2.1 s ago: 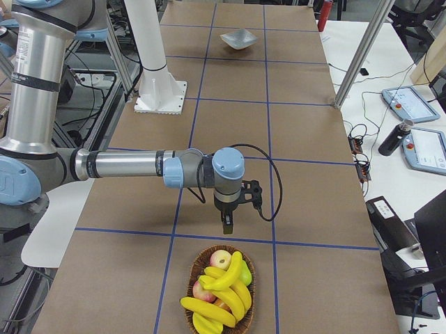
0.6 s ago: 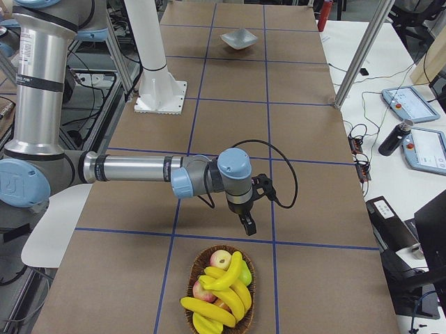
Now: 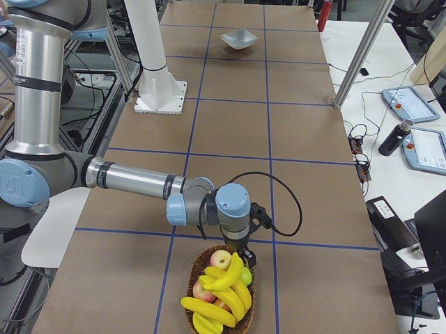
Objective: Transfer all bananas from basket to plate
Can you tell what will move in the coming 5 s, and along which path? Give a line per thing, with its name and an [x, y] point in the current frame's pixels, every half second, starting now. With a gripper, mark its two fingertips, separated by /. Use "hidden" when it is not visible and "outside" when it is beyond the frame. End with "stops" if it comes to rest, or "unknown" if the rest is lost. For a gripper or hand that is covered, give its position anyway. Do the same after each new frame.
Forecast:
yellow banana: [227, 276] [227, 275] [226, 274] [229, 267] [242, 243] [254, 218] [265, 190] [267, 149] [270, 108] [269, 72] [257, 58]
robot's left gripper: outside outside outside outside outside outside outside [273, 10]/[265, 13] [268, 26]/[265, 24] [259, 39]/[262, 35] [252, 53]/[257, 48]
robot's right gripper: [231, 243]/[247, 264] [229, 261]/[245, 283] [221, 266]/[234, 287] [230, 266]/[238, 276] [240, 254]/[248, 265] [257, 225]/[263, 236] [270, 188]/[275, 198] [276, 142]/[277, 151] [273, 95]/[272, 104] [261, 70]/[260, 79] [250, 58]/[250, 66]

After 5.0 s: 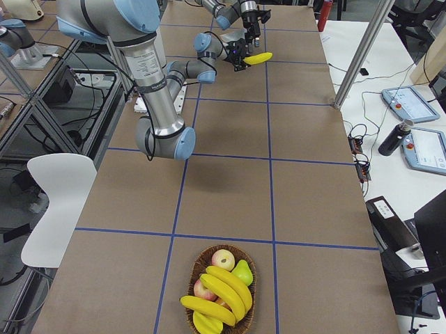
yellow banana: [257, 58] [252, 55] [247, 52] [246, 51] [245, 50] [244, 48] [240, 45] [240, 42] [242, 40] stops
robot's left gripper: [252, 53]/[258, 48] [252, 54]/[258, 49] [254, 55]/[258, 51] [253, 55]/[256, 53] [253, 55]/[256, 52] [254, 53]/[257, 51] [251, 49]/[253, 48] [247, 45]/[248, 45] [251, 42]/[252, 43] [252, 41]/[253, 43] [256, 34]/[257, 37]
robot's right gripper: [251, 59]/[251, 67] [242, 54]/[242, 62] [239, 52]/[239, 60] [238, 45]/[238, 56] [238, 40]/[238, 58] [251, 62]/[251, 79] [267, 95]/[266, 111] [267, 136]/[271, 153] [261, 168]/[268, 187] [256, 195]/[265, 216] [246, 218]/[257, 242]

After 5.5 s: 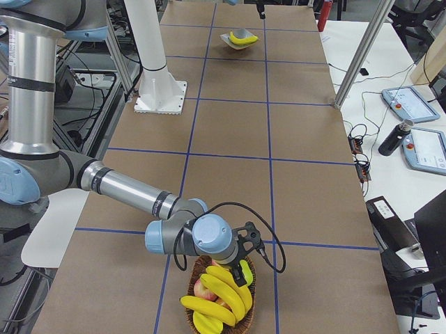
yellow banana: [226, 295] [226, 295] [226, 295] [227, 295] [228, 295] [229, 296] [232, 296] [238, 297] [244, 298] [251, 292] [260, 254]
robot's right gripper: [230, 251]/[241, 277] [216, 274]/[221, 303] [225, 271]/[221, 301] [219, 268]/[212, 295] [218, 265]/[211, 291] [216, 270]/[211, 291] [216, 275]/[213, 289] [219, 276]/[217, 290] [226, 280]/[225, 292] [233, 276]/[232, 288] [253, 239]/[253, 250]

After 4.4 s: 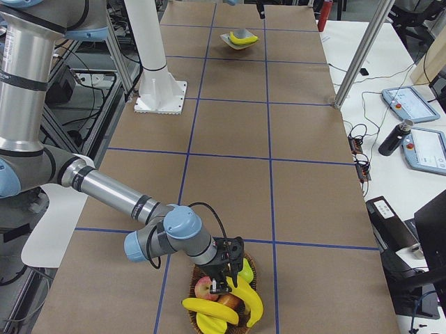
yellow banana: [249, 299] [258, 262] [266, 221] [273, 175] [281, 129] [277, 97] [265, 74] [255, 54] [251, 52] [247, 51] [245, 50]
robot's left gripper: [263, 20]/[264, 20] [264, 20]/[264, 20] [268, 22]/[268, 21] [268, 36]/[266, 35] [265, 45]/[263, 41] [262, 48]/[260, 43] [257, 53]/[253, 47] [252, 56]/[247, 49] [247, 58]/[242, 51] stops
robot's right gripper: [231, 278]/[230, 290] [248, 248]/[248, 260] [271, 202]/[271, 213] [287, 158]/[286, 168] [294, 115]/[291, 124] [284, 81]/[279, 89] [268, 61]/[265, 69] [259, 48]/[256, 56] [256, 43]/[253, 51] [252, 41]/[249, 49] [251, 40]/[248, 48]

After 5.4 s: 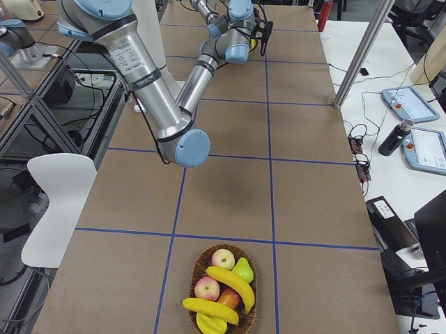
yellow banana: [245, 51] [241, 58] [242, 55] [243, 50] [242, 45] [239, 41] stops
robot's left gripper: [246, 56]/[243, 51] [247, 56]/[244, 53] [247, 57]/[245, 54] [247, 57]/[245, 54] [249, 42]/[248, 40] [239, 34]/[239, 33] [236, 34]/[235, 34] [237, 36]/[237, 35] [239, 35]/[238, 32] [248, 20]/[246, 17] [256, 11]/[252, 10]
robot's right gripper: [251, 40]/[249, 48] [254, 32]/[250, 50] [258, 32]/[254, 53] [271, 53]/[265, 74] [276, 107]/[272, 127] [269, 154]/[269, 174] [265, 183]/[268, 206] [266, 184]/[270, 207] [267, 183]/[271, 206] [267, 185]/[270, 208] [246, 215]/[249, 241]

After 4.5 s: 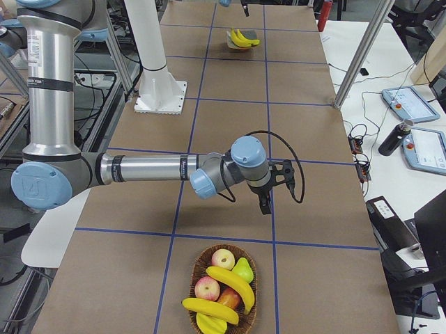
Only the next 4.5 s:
yellow banana: [236, 285] [236, 285] [236, 285] [236, 285] [236, 285] [237, 285] [237, 286] [242, 288] [249, 290] [264, 260]
robot's left gripper: [248, 19]/[247, 16] [256, 11]/[252, 9] [260, 10]/[255, 9] [259, 10]/[254, 9] [259, 9]/[255, 8] [259, 9]/[254, 8] [259, 9]/[254, 9] [259, 10]/[254, 9] [260, 10]/[255, 9] [268, 8]/[265, 6]
robot's right gripper: [266, 186]/[269, 209] [243, 219]/[246, 245] [223, 269]/[221, 297] [235, 266]/[228, 292] [236, 271]/[229, 297] [235, 271]/[229, 296] [233, 274]/[230, 291] [235, 279]/[233, 292] [244, 279]/[243, 293] [259, 249]/[257, 262]

